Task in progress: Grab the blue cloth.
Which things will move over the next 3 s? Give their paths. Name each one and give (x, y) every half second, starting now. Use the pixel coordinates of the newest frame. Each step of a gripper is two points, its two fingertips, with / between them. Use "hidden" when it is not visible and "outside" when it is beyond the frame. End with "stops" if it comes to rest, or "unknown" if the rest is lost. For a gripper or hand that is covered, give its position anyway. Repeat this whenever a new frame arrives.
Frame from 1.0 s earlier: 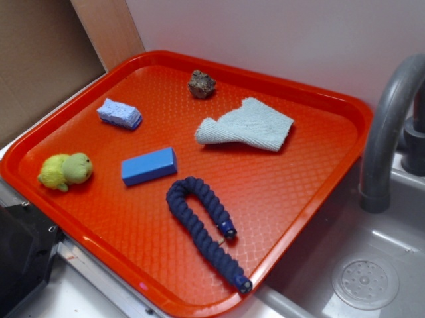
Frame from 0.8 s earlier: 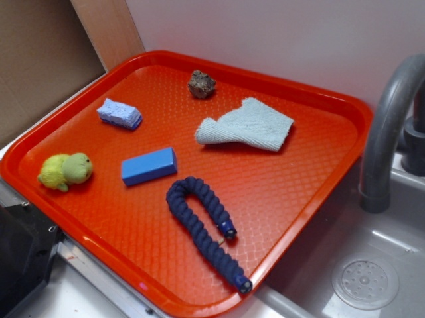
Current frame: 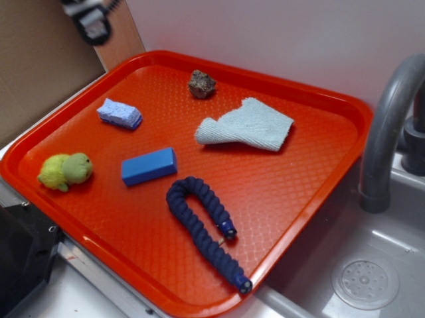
light blue cloth: (247, 126) (247, 126) (247, 127) (258, 126) (263, 125) (256, 125) (202, 113)
black robot gripper: (99, 42)/(98, 20) (172, 91)/(171, 67) (219, 139)/(219, 115) (238, 144)/(240, 122) (247, 135)/(246, 121) (243, 133)/(239, 125) (192, 114)/(184, 109)

